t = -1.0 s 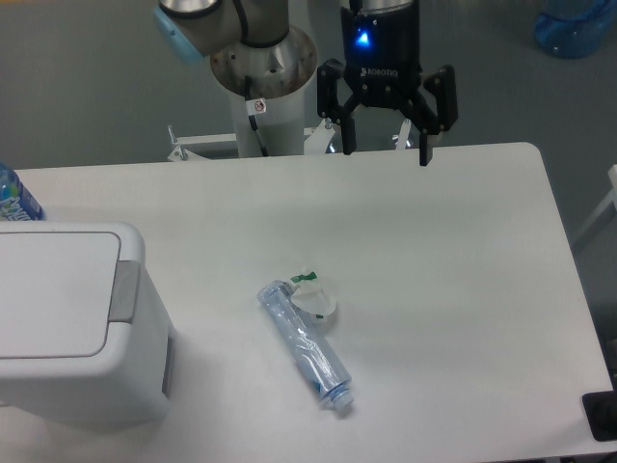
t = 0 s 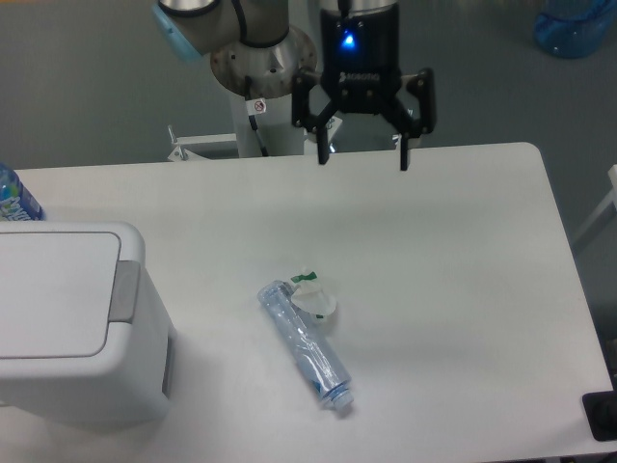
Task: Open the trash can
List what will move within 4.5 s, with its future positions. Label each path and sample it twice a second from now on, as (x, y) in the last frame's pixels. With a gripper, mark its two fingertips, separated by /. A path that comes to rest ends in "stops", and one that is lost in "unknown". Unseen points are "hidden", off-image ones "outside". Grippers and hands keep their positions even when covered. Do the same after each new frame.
gripper: (405, 164)/(329, 160) (342, 219)/(266, 214) (282, 259)/(206, 251) (239, 279)/(162, 272) (222, 297)/(143, 293) (209, 300)/(131, 295) (203, 300)/(126, 295) (204, 302)/(128, 296) (205, 303)/(129, 298) (210, 295)/(127, 290)

